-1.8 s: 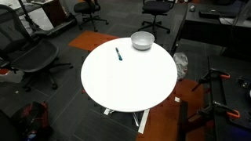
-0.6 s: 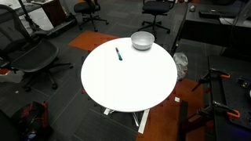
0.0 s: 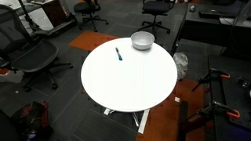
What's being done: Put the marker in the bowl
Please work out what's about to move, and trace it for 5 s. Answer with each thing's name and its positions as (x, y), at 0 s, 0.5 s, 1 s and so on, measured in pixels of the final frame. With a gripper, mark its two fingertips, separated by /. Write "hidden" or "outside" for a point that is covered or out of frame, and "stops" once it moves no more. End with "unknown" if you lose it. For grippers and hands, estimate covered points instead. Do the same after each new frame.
gripper: outside/(166, 2) (151, 11)/(144, 15) (138, 24)/(127, 28) (129, 34)/(116, 36) (125, 42)/(111, 44) (123, 47)/(110, 49) (123, 48)/(111, 50) (125, 49)/(113, 51) (125, 50)/(114, 53) (123, 53)/(117, 55) (121, 53)/(118, 54)

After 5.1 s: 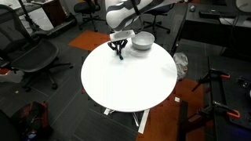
teal marker: (119, 53) (118, 48) (117, 40) (124, 33) (131, 25) (136, 28) (141, 31) (144, 34) (143, 38) (143, 42) (143, 42)
gripper: (120, 53)/(118, 54) (118, 48)/(116, 49) (118, 39)/(115, 40) (123, 29)/(121, 30) (132, 24)/(129, 25) (140, 24)/(138, 25) (144, 29)/(142, 29) (147, 33)/(142, 34) (149, 31)/(138, 32) (147, 24)/(135, 25) (151, 16)/(137, 17)

